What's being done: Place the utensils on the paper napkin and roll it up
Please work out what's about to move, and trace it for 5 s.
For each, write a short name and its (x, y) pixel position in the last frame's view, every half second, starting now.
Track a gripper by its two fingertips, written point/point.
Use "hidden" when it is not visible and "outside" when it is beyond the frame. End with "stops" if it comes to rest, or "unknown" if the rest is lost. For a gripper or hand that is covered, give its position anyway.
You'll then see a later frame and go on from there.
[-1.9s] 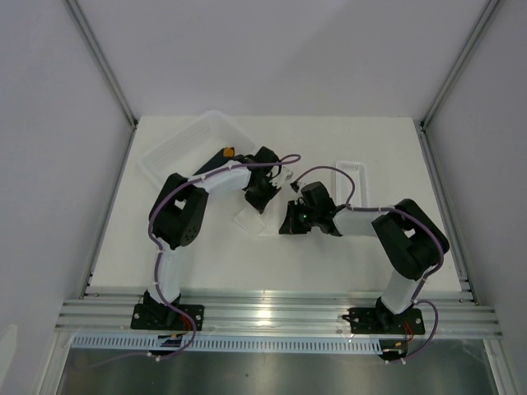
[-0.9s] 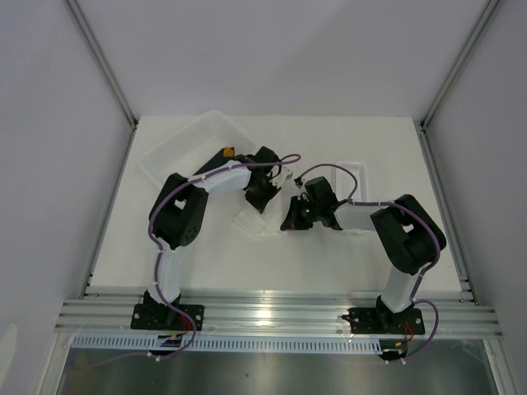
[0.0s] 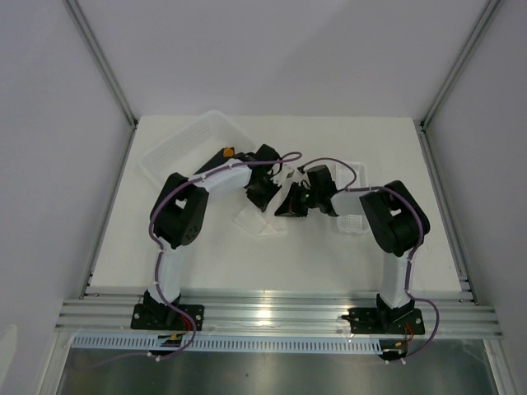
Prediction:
white paper napkin: (263, 211) (263, 211) (263, 211) (267, 209) (272, 208) (277, 206) stops
robot's left gripper: (261, 209)/(264, 211) (240, 199)/(251, 208) (232, 216)/(243, 223) (237, 223)/(243, 227) (248, 219)/(248, 219) (274, 207)/(274, 207) (281, 209)/(281, 209) (281, 209)/(281, 209) (281, 209)/(281, 209) (289, 208)/(289, 208) (284, 213)/(284, 213)
robot's right gripper: (276, 213)/(276, 213) (276, 213)/(276, 213) (276, 214)/(276, 214) (276, 213)/(276, 213) (276, 213)/(276, 213) (276, 213)/(276, 213) (277, 213)/(277, 213) (283, 211)/(284, 211) (287, 216)/(288, 217) stops

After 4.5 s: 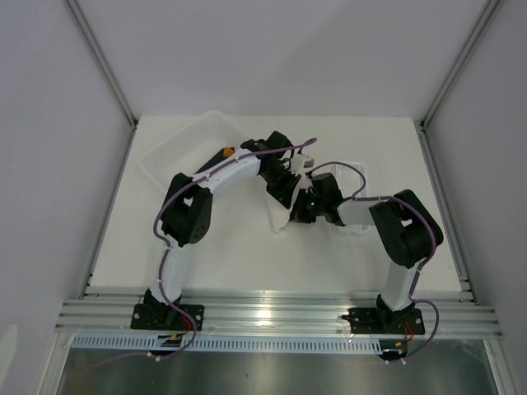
white paper napkin: (281, 206) (279, 206) (278, 207) (277, 207) (277, 207) (277, 213) (278, 220) (280, 221) (284, 221) stops
robot's left gripper: (289, 208)/(289, 208) (284, 212)/(284, 212) (283, 213)/(283, 213) (282, 213)/(283, 214) (279, 209)/(288, 215) (268, 200)/(277, 207) (266, 210)/(273, 216) (268, 212)/(275, 218) (268, 211)/(276, 218) (268, 209)/(276, 217) (282, 211)/(287, 218)
robot's right gripper: (285, 218)/(285, 218) (285, 217)/(285, 217) (288, 215)/(293, 217) (280, 217)/(289, 219) (286, 219)/(286, 219) (288, 223)/(288, 223) (287, 231)/(289, 232) (290, 224)/(296, 226) (297, 222)/(297, 222) (302, 224)/(302, 224) (303, 224)/(303, 224)

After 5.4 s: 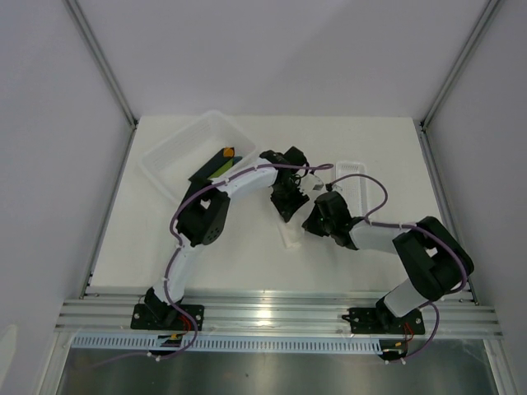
robot's left gripper: (283, 215)/(287, 222) (283, 215)/(287, 222) (282, 215)/(287, 223) (279, 215)/(285, 223) (273, 200)/(283, 209) (262, 208)/(275, 214) (269, 211)/(279, 215) (274, 213)/(276, 214) stops
robot's right gripper: (304, 224)/(304, 224) (308, 217)/(311, 218) (295, 222)/(300, 223) (294, 221)/(301, 223) (295, 221)/(300, 223) (293, 222)/(299, 223) (293, 222)/(298, 223) (293, 222)/(298, 223) (298, 226)/(304, 228) (302, 223)/(308, 224) (290, 217)/(297, 218)

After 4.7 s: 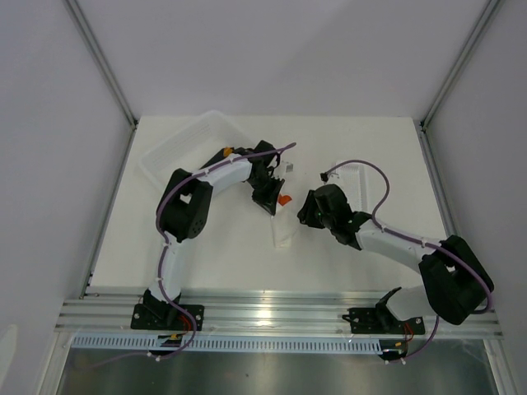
white paper napkin: (285, 221) (284, 221) (283, 220) (284, 220) (285, 219) (288, 201) (292, 177) (291, 150) (285, 140) (278, 138) (277, 137)
orange plastic spoon: (284, 217) (284, 217) (284, 216) (284, 217) (285, 216) (288, 198) (292, 175) (290, 152) (285, 145) (280, 144) (278, 144)
orange plastic fork: (282, 216) (282, 216) (282, 216) (282, 216) hidden hidden (288, 174) (285, 148) (279, 140) (272, 140) (270, 139)
orange plastic knife: (283, 216) (283, 216) (283, 215) (283, 215) hidden hidden (291, 172) (288, 146) (282, 138) (276, 137) (274, 136)
robot's left gripper: (274, 215)/(274, 215) (275, 214)/(275, 214) (275, 213)/(275, 213) (275, 213)/(275, 213) (267, 207)/(277, 211) (259, 193)/(269, 198) (252, 185)/(264, 196) (256, 168)/(266, 193) (265, 154)/(273, 186) (276, 148)/(281, 181) (287, 156)/(289, 172)
robot's right gripper: (299, 214)/(306, 216) (287, 224)/(294, 225) (289, 221)/(295, 223) (291, 222)/(291, 222) (292, 224)/(292, 224) (293, 213)/(293, 213) (300, 183)/(300, 183) (301, 165)/(301, 165) (299, 160)/(299, 160) (291, 161)/(291, 161) (291, 161)/(291, 161)

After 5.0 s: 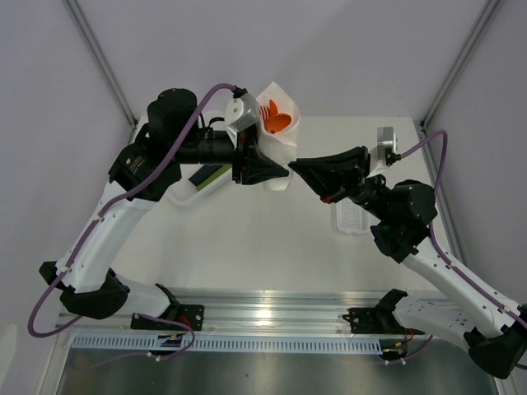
white paper napkin: (278, 137) (277, 139) (277, 147) (274, 150) (272, 152) (272, 158) (272, 158) (268, 149) (265, 144) (267, 148) (269, 154)
orange plastic spoon: (278, 144) (278, 147) (278, 154) (275, 158) (273, 160) (274, 166) (273, 166) (269, 155) (268, 149) (269, 155) (271, 161)
orange plastic fork: (270, 139) (269, 143) (269, 151) (266, 154) (263, 156) (264, 162) (264, 163) (260, 152) (259, 147) (260, 152) (262, 158)
orange plastic knife: (274, 136) (274, 139) (274, 147) (271, 150) (269, 153) (269, 159) (269, 159) (265, 149) (264, 144) (265, 149) (267, 155)
robot's left gripper: (287, 157)/(289, 172) (288, 164)/(288, 167) (284, 172)/(285, 175) (281, 172)/(282, 175) (279, 175)/(279, 178) (277, 182)/(278, 185) (278, 184)/(279, 186) (268, 164)/(269, 167) (268, 164)/(269, 166) (271, 170)/(272, 172) (273, 177)/(274, 180)
robot's right gripper: (291, 160)/(291, 160) (291, 165)/(294, 157) (286, 164)/(292, 146) (278, 169)/(287, 147) (286, 181)/(298, 150) (280, 174)/(282, 170) (285, 179)/(289, 167) (311, 169)/(318, 159) (276, 169)/(281, 161) (274, 167)/(280, 157) (272, 169)/(275, 163)

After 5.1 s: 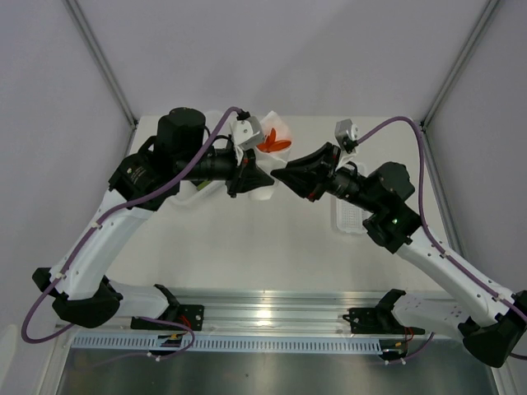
white paper napkin: (270, 156) (269, 137) (257, 86) (222, 102) (195, 138) (200, 147) (206, 154) (208, 154) (208, 156) (208, 165) (207, 168)
orange plastic spoon: (271, 163) (271, 144) (259, 88) (223, 100) (197, 135) (202, 145) (207, 152) (209, 152) (209, 153) (209, 162) (209, 166)
orange plastic fork: (262, 160) (263, 138) (252, 83) (220, 97) (195, 134) (200, 143) (206, 150) (207, 150) (207, 152) (207, 161) (207, 164)
orange plastic knife: (268, 156) (268, 136) (256, 82) (222, 97) (196, 134) (201, 143) (206, 150) (208, 150) (208, 150) hidden hidden
large white plastic basket: (198, 158) (198, 158) (198, 158) (198, 158) (198, 158) (198, 158) (202, 159) (205, 162) (206, 164) (210, 168) (211, 170)
dark napkin roll with orange utensils: (212, 165) (212, 165) (212, 165) (212, 165) (212, 166) (212, 166) (214, 167) (218, 170) (219, 171) (222, 173) (224, 174)
green napkin roll: (217, 174) (217, 174) (217, 174) (217, 174) (218, 174) (218, 174) (221, 177) (224, 179) (226, 180) (231, 183) (233, 184)
robot's left gripper: (273, 178)/(274, 181) (255, 159)/(270, 191) (168, 159)/(200, 180) (144, 175)/(175, 178) (135, 172)/(164, 169) (134, 154)/(161, 150) (142, 154)/(164, 152) (153, 160)/(163, 160) (157, 160)/(164, 161) (161, 167)/(167, 167) (162, 168)/(167, 168)
robot's right gripper: (272, 170)/(273, 167) (272, 157)/(272, 157) (261, 100)/(261, 100) (219, 101)/(219, 101) (192, 145)/(192, 145) (200, 153)/(200, 153) (207, 159)/(207, 159) (208, 158)/(208, 158) (208, 160)/(208, 160) (209, 172)/(209, 172) (213, 172)/(215, 174)

